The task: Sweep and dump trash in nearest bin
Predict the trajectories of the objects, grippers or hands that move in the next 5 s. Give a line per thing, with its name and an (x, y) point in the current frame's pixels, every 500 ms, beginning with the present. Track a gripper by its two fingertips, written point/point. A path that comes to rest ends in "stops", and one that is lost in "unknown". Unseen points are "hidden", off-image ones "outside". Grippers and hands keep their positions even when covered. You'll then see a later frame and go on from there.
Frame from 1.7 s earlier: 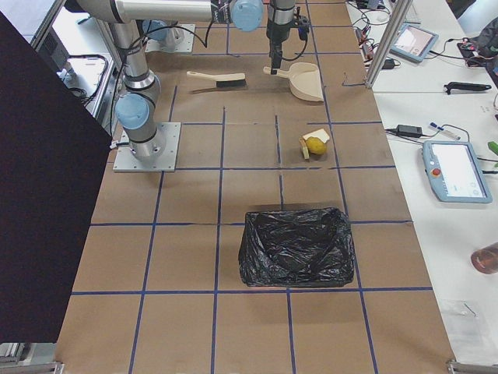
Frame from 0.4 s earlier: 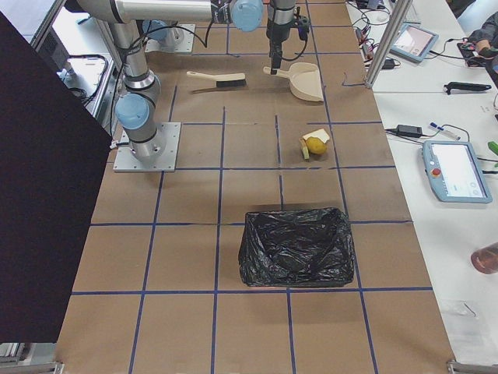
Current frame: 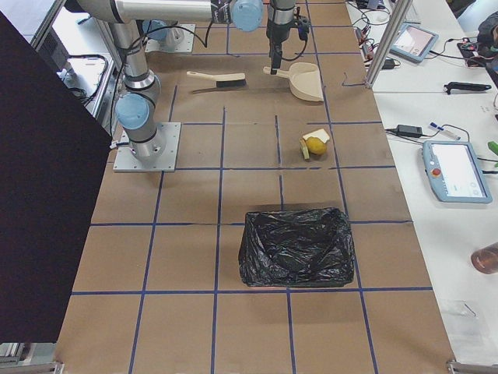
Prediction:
robot's left gripper: outside outside outside outside (238, 2)/(239, 10) (233, 15)/(234, 24) (226, 31)/(228, 41) (221, 51)/(221, 62) (213, 60)/(214, 73) (205, 69)/(207, 81) (200, 71)/(201, 83)

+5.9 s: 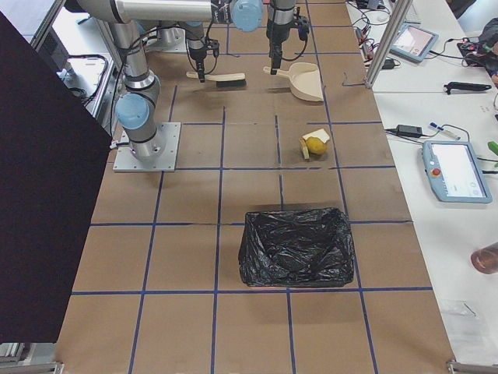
beige hand brush with black bristles: (221, 79) (221, 79) (222, 73) (225, 64) (228, 54) (237, 37) hidden hidden hidden hidden hidden
robot's left gripper: (202, 71)/(203, 82) (200, 74)/(200, 82) (197, 78)/(197, 82) (196, 72)/(196, 75) (201, 56)/(201, 60) (213, 36)/(214, 40) (227, 14)/(228, 18) (239, 2)/(239, 5) (238, 1)/(238, 4) stops
robot's right gripper: (272, 58)/(273, 74) (272, 58)/(273, 74) (272, 58)/(273, 74) (272, 58)/(273, 74) (272, 58)/(273, 74) (274, 57)/(276, 73) (279, 58)/(281, 74) (280, 56)/(282, 71) (279, 53)/(282, 67) (275, 54)/(278, 67) (274, 58)/(276, 70)

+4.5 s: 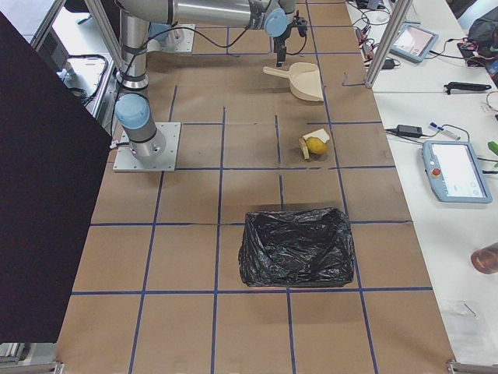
beige dustpan: (303, 80) (303, 80) (303, 80) (303, 80) (303, 80) (303, 80) (304, 79) (308, 83) (311, 87) (313, 92) (306, 112)
robot's right gripper: (275, 54)/(278, 67) (274, 57)/(276, 70) (276, 65)/(277, 77) (278, 66)/(280, 79) (279, 68)/(281, 79) (280, 72)/(280, 78) (281, 73)/(282, 77) (288, 70)/(288, 75) (289, 70)/(289, 75) (289, 82)/(291, 87) (280, 108)/(283, 114)

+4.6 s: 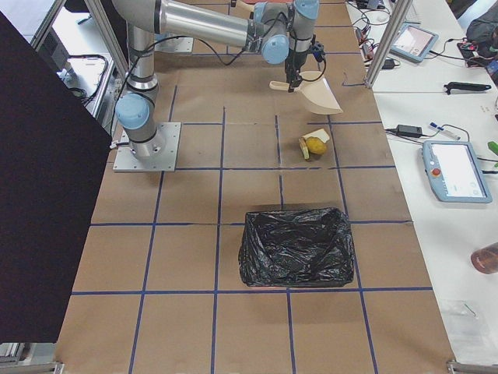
beige hand brush with black bristles: (256, 9) (259, 12) (267, 18) (275, 25) (285, 35) (296, 48) (308, 60) (318, 73) (327, 85) (326, 96) (323, 106)
beige dustpan: (314, 93) (303, 117) (301, 135) (300, 152) (298, 164) (296, 171) (294, 179) (294, 180) (294, 180) (298, 179) (301, 176)
robot's left gripper: (234, 5)/(233, 8) (234, 5)/(234, 9) (237, 8)/(237, 11) (249, 16)/(248, 19) (258, 26)/(257, 30) (270, 38)/(269, 41) (282, 50)/(280, 54) (299, 58)/(297, 62) (300, 72)/(298, 76) (301, 84)/(298, 88) (301, 94)/(299, 98)
robot's right gripper: (288, 87)/(290, 92) (277, 114)/(281, 120) (272, 137)/(278, 141) (278, 163)/(287, 166) (284, 181)/(293, 183) (287, 186)/(296, 187) (284, 194)/(293, 196) (282, 196)/(291, 197) (288, 198)/(297, 199) (293, 196)/(301, 197) (299, 195)/(307, 195)

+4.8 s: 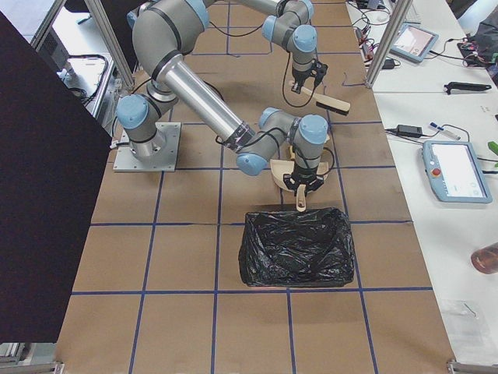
beige hand brush with black bristles: (325, 101) (322, 110) (318, 119) (313, 128) (305, 136) (298, 141) (293, 145) (290, 145) (288, 143) (285, 141) (281, 148)
beige dustpan: (300, 178) (302, 175) (305, 173) (307, 171) stops
white bread slice: (317, 137) hidden hidden hidden hidden (305, 154) (304, 157) stops
yellow-green sponge piece: hidden hidden hidden (296, 148) (292, 153) (289, 156) stops
robot's left gripper: (301, 87)/(298, 92) (300, 99)/(298, 104) (296, 104)/(294, 108) (290, 106)/(288, 110) (282, 114)/(280, 118) (277, 124)/(274, 129) (270, 133)/(267, 137) (267, 127)/(264, 131) (264, 114)/(262, 119) (259, 118)/(259, 123) (253, 129)/(253, 134)
robot's right gripper: (295, 195)/(304, 196) (301, 194)/(310, 194) (304, 189)/(312, 189) (304, 188)/(313, 188) stops

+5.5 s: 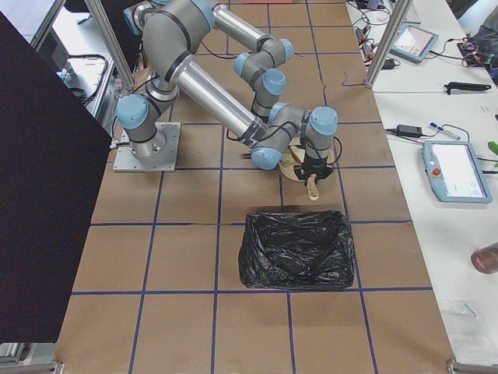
beige hand brush with black bristles: (278, 154) (279, 151) (281, 148) (288, 128) (296, 101) (297, 63) (291, 29) (275, 31) (256, 48) (242, 61) (234, 68)
beige dustpan: (307, 168) (307, 168) (307, 168) (307, 166) (307, 165) (309, 158) (309, 145) (305, 140) (302, 143) (297, 152) (287, 176)
white bread slice: (303, 157) (304, 158) (304, 158) (304, 157) (304, 156) (305, 150) (304, 137) (301, 132) (298, 134) (292, 144) (282, 166)
yellow-green sponge piece: (288, 158) (288, 159) (287, 160) (287, 159) (288, 158) (290, 153) (288, 139) (284, 134) (281, 136) (275, 145) (264, 167)
robot's left gripper: (250, 139)/(250, 144) (252, 147)/(252, 151) (252, 145)/(253, 149) (254, 129)/(254, 134) (266, 102)/(266, 106) (270, 59)/(270, 62) (263, 24)/(263, 27) (247, 22)/(248, 25) (229, 44)/(229, 47) (216, 59)/(216, 62) (209, 66)/(209, 69)
robot's right gripper: (306, 184)/(314, 184) (306, 184)/(314, 184) (304, 184)/(313, 184) (304, 184)/(312, 184) (304, 182)/(313, 182) (307, 176)/(315, 176) (306, 163)/(314, 163) (303, 151)/(312, 151) (301, 153)/(310, 153) (294, 173)/(303, 174) (284, 197)/(295, 197)

